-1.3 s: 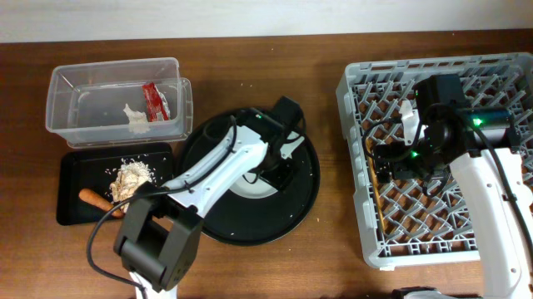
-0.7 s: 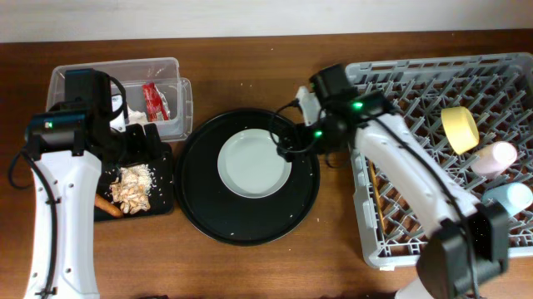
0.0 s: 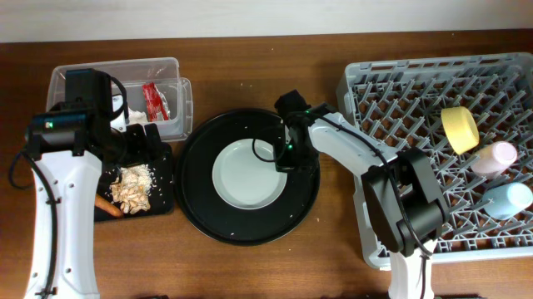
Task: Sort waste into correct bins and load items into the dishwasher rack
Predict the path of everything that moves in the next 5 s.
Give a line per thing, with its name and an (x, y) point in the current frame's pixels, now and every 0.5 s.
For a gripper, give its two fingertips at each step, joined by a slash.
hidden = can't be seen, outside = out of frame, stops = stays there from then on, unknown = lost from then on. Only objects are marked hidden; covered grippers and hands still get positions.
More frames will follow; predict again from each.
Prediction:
small white plate: (249, 174) (413, 76) (401, 108) (397, 111) stops
robot's left gripper: (112, 164)/(159, 150) (113, 167)/(159, 153) (114, 166)/(160, 152) (115, 154)/(161, 141) (134, 185)/(181, 184) (116, 217)/(168, 216) (116, 217)/(168, 216) (116, 217)/(167, 216) (116, 217)/(167, 216) (133, 187)/(181, 188) (145, 187)/(191, 191)
robot's right gripper: (284, 170)/(284, 170) (458, 85)/(458, 85) (448, 99)/(449, 99) (361, 102)/(400, 103) (374, 159)/(419, 165) (390, 190)/(438, 193) (383, 192)/(431, 192) (374, 178)/(418, 175) (371, 183)/(415, 179) stops

